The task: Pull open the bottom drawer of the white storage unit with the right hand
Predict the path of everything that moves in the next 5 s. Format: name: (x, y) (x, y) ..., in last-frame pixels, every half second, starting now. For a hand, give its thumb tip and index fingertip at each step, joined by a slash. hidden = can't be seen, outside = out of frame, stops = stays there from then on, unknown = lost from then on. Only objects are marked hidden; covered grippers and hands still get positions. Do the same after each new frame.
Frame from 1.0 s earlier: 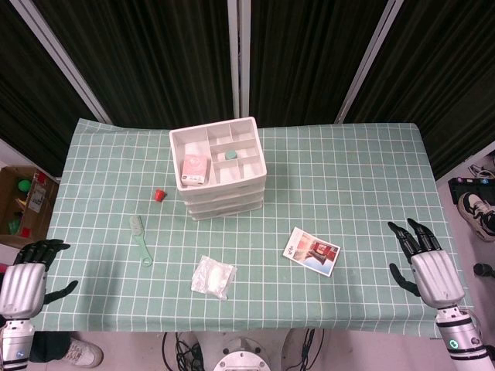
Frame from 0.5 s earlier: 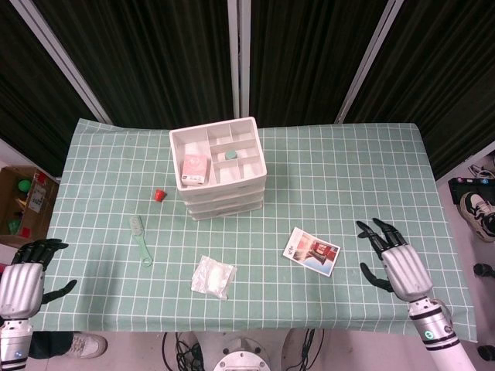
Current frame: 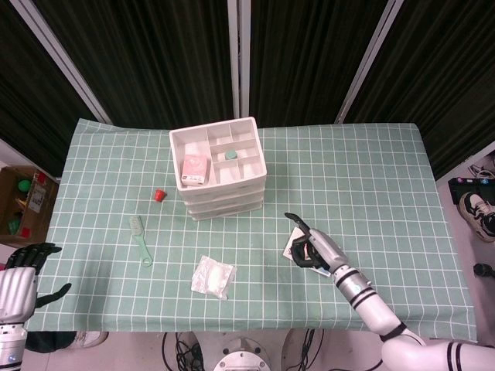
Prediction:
clear plastic drawer: (224, 196) (224, 196) (224, 196) (224, 196) (224, 198) (224, 200) (224, 200) (224, 200) (224, 202) (227, 219) (230, 232)
pink binder clip: hidden hidden hidden hidden hidden hidden hidden hidden (213, 213) (217, 227) (221, 244)
yellow wrapped packet: hidden hidden hidden hidden hidden hidden hidden hidden hidden (231, 207) (234, 219)
blue correction tape: hidden hidden hidden hidden hidden hidden hidden hidden hidden (247, 210) (252, 222)
right robot hand: (293, 247)/(285, 214) (237, 238)/(232, 213) (228, 234)/(223, 213) (224, 233)/(218, 214) (225, 235)/(216, 220) (231, 244)/(217, 230) (243, 238)/(230, 215) (246, 231)/(232, 211) (247, 233)/(235, 211) (254, 251)/(240, 231) (260, 266)/(244, 244)

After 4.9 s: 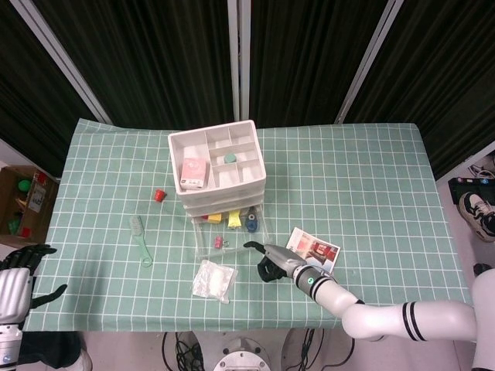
yellow block: (214, 216) (216, 221) (216, 221) (216, 221) hidden hidden hidden (210, 228) (246, 249) (256, 265) (261, 268)
left robot hand: (67, 285)/(56, 250) (66, 285)/(56, 250) (63, 288)/(53, 253) (59, 291)/(46, 257) (56, 293)/(42, 258) (54, 295)/(39, 261) (53, 296)/(38, 262) (56, 293)/(43, 258) (63, 290)/(52, 254) (65, 289)/(54, 254) (67, 288)/(56, 251)
right robot hand: (259, 266)/(244, 245) (261, 267)/(244, 241) (241, 239)/(224, 224) (213, 238)/(203, 231) (204, 237)/(200, 227) (203, 233)/(203, 223) (200, 232)/(206, 221) (200, 235)/(212, 223) (236, 254)/(252, 243) (247, 270)/(256, 258) (258, 272)/(237, 256)

